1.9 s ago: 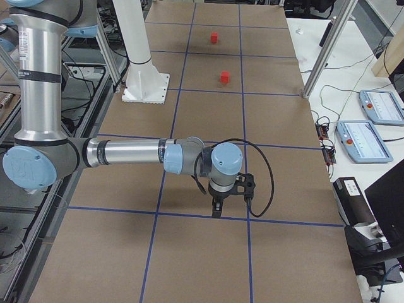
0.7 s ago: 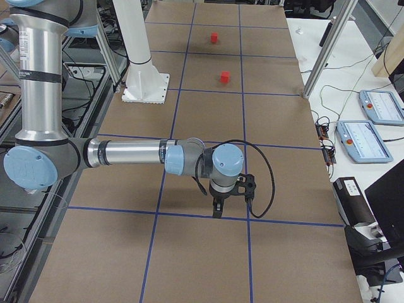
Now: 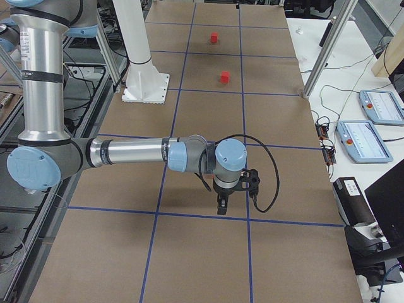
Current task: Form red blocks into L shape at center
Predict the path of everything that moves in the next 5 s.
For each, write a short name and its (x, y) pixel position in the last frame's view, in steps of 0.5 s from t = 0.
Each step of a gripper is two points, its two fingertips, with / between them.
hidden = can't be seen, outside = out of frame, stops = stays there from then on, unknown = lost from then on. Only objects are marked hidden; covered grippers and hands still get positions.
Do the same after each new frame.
robot's left gripper: (242, 4)/(237, 9) (239, 21)/(237, 26) (230, 36)/(229, 43) (223, 52)/(221, 60) (225, 62)/(223, 70) (225, 65)/(224, 73) (225, 69)/(224, 77) (225, 70)/(224, 78) (226, 73)/(225, 81) stops

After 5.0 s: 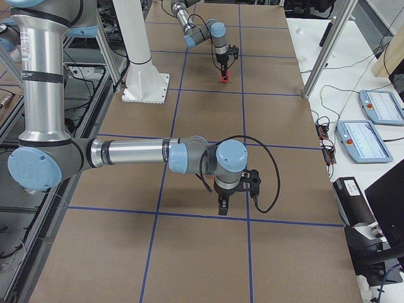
red cube block: (225, 77) (228, 80) (232, 83) (234, 85) (234, 87) stops
robot's left gripper: (226, 75)/(226, 80) (230, 74)/(230, 79) (234, 80)/(235, 85) (236, 84)/(237, 89) (235, 85)/(235, 90) (234, 86)/(235, 91) (235, 83)/(234, 92) (238, 77)/(238, 86) (240, 65)/(241, 72) (242, 53)/(242, 60) (242, 50)/(242, 58)
robot's right gripper: (223, 187)/(222, 210) (223, 186)/(222, 209) (223, 187)/(222, 210) (223, 187)/(222, 210) (223, 187)/(221, 210) (222, 187)/(221, 210) (222, 187)/(221, 210) (229, 171)/(230, 193) (230, 147)/(235, 167) (224, 142)/(231, 159) (222, 151)/(230, 167)

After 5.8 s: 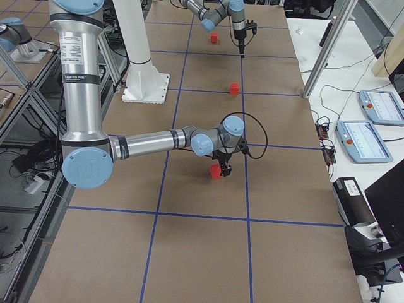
red cube block: (216, 171) (216, 171) (217, 169) (226, 148) (224, 115) (223, 88) stops
robot's left gripper: (243, 50)/(242, 58) (243, 50)/(242, 58) (242, 51)/(242, 58) (242, 51)/(242, 58) (240, 48)/(239, 55) (239, 39)/(238, 46) stops
robot's right gripper: (214, 159)/(222, 174) (210, 164)/(217, 179) (210, 170)/(214, 179) (221, 146)/(224, 154) (226, 107)/(227, 115) (215, 84)/(216, 91) (213, 81)/(213, 87) (216, 85)/(217, 91) (219, 86)/(220, 92) stops

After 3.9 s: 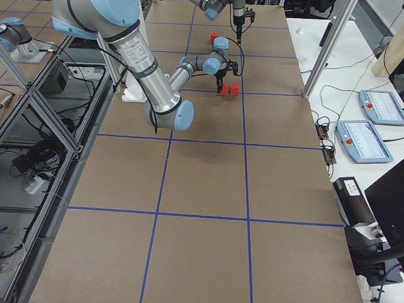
robot's left gripper: (239, 36)/(238, 43) (240, 37)/(239, 44) (240, 37)/(239, 44) (240, 37)/(239, 44) (240, 37)/(239, 44) (240, 37)/(239, 44) (240, 37)/(239, 44) (241, 37)/(240, 44) (237, 31)/(235, 38) (224, 25)/(221, 31) (219, 23)/(217, 30)
robot's right gripper: (219, 87)/(219, 92) (220, 85)/(221, 90) (221, 85)/(221, 91) (221, 85)/(222, 91) (222, 85)/(222, 91) (222, 85)/(223, 92) (222, 85)/(223, 92) (225, 81)/(226, 91) (237, 82)/(238, 93) (244, 96)/(246, 108) (244, 107)/(246, 119)

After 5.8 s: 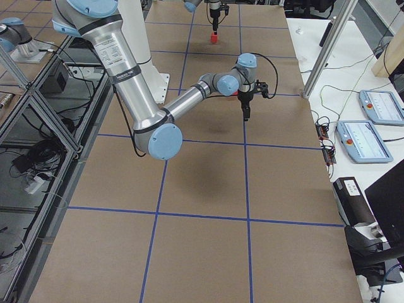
red cube block: (214, 38) (214, 38) (214, 38) (214, 38) (215, 39) (218, 39) (226, 42) (234, 49) (235, 59) (234, 66) (233, 73)
robot's left gripper: (216, 28)/(215, 35) (215, 31)/(213, 37) (213, 33)/(212, 39) (213, 33)/(211, 39) (213, 36)/(212, 40) (216, 38)/(215, 41) (225, 40)/(225, 44) (231, 46)/(234, 50) (232, 59)/(239, 61) (233, 70)/(241, 71) (229, 74)/(236, 75)
robot's right gripper: (243, 109)/(246, 121) (243, 110)/(245, 121) (243, 110)/(245, 122) (243, 110)/(245, 121) (243, 110)/(245, 121) (243, 110)/(245, 121) (243, 110)/(245, 122) (243, 111)/(245, 123) (243, 113)/(246, 124) (243, 123)/(247, 136) (240, 124)/(244, 138)

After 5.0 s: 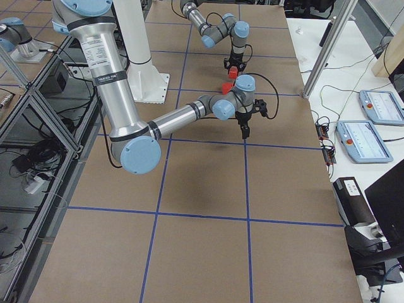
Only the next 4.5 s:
red cube block: (233, 73) (233, 75) (234, 77) (234, 80) stops
robot's left gripper: (229, 74)/(236, 75) (230, 74)/(238, 75) (231, 79)/(239, 79) (229, 81)/(237, 82) stops

